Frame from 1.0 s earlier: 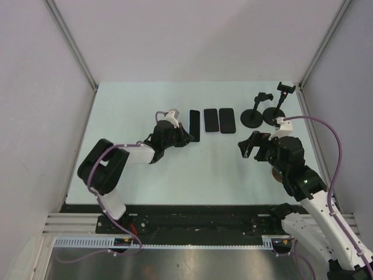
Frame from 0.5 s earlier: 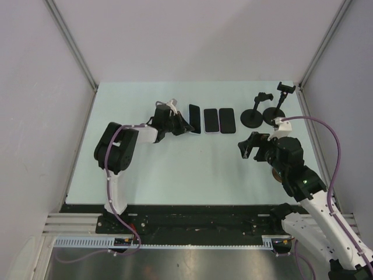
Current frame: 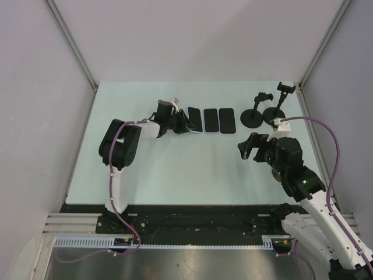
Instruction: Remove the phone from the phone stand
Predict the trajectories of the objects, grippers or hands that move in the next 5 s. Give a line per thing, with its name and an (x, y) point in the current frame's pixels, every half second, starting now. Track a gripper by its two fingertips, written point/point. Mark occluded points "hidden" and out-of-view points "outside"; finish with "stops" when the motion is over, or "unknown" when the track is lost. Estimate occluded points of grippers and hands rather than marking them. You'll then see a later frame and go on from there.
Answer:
phone stand with round wooden base: (286, 169) (286, 169) (286, 169) (286, 169) (286, 169) (286, 169) (286, 169) (286, 169) (288, 163) (294, 146) (300, 128)
robot's left gripper: (192, 130)/(196, 128) (187, 127)/(197, 123) (183, 123)/(195, 120) (189, 121)/(202, 119) (189, 121)/(202, 119) (158, 109)/(175, 107) (130, 124)/(150, 126) (116, 135)/(139, 136) (114, 135)/(137, 136) (111, 135)/(134, 136) (109, 136)/(132, 137)
robot's right gripper: (239, 144)/(259, 144) (239, 144)/(259, 144) (239, 145)/(258, 144) (238, 145)/(257, 144) (240, 144)/(260, 144) (263, 143)/(286, 148) (284, 143)/(305, 155) (282, 157)/(300, 170) (284, 158)/(298, 168) (283, 150)/(297, 160) (299, 120)/(313, 127)

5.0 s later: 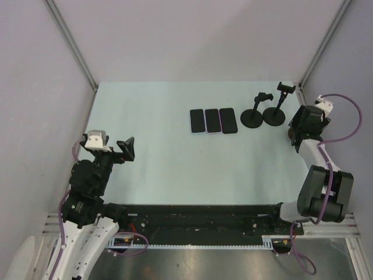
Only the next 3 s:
phone stand with round wooden base: (300, 129) (301, 114) (298, 113) stops
robot's left gripper: (109, 136)/(132, 137) (109, 136)/(132, 137) (110, 135)/(133, 136) (110, 135)/(133, 136) (102, 136)/(126, 135) (82, 145)/(106, 138) (74, 150)/(97, 140)
robot's right gripper: (298, 121)/(313, 128) (299, 107)/(314, 110) (296, 105)/(310, 107) (291, 106)/(309, 107) (312, 78)/(336, 84) (330, 80)/(356, 95) (308, 122)/(335, 133)

